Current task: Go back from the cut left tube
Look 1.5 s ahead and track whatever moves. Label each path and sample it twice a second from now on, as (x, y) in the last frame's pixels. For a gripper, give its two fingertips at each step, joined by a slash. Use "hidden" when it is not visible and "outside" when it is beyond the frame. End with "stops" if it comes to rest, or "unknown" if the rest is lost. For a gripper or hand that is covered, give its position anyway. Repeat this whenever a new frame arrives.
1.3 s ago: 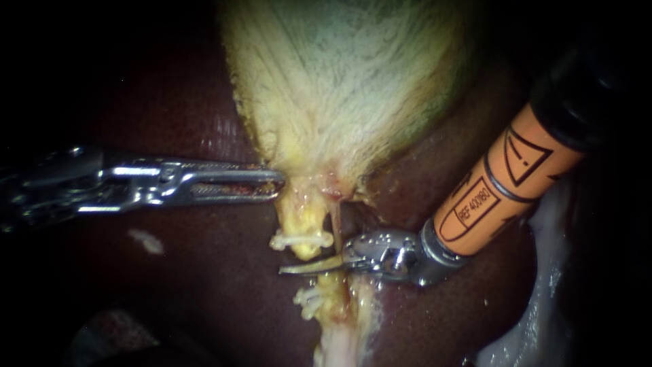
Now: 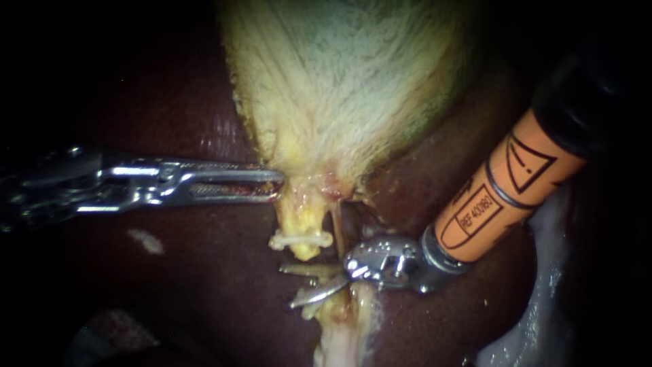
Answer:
right gripper (scissors): (279, 268)/(289, 306) (326, 266)/(341, 315) (380, 222)/(395, 278) (409, 195)/(423, 253)

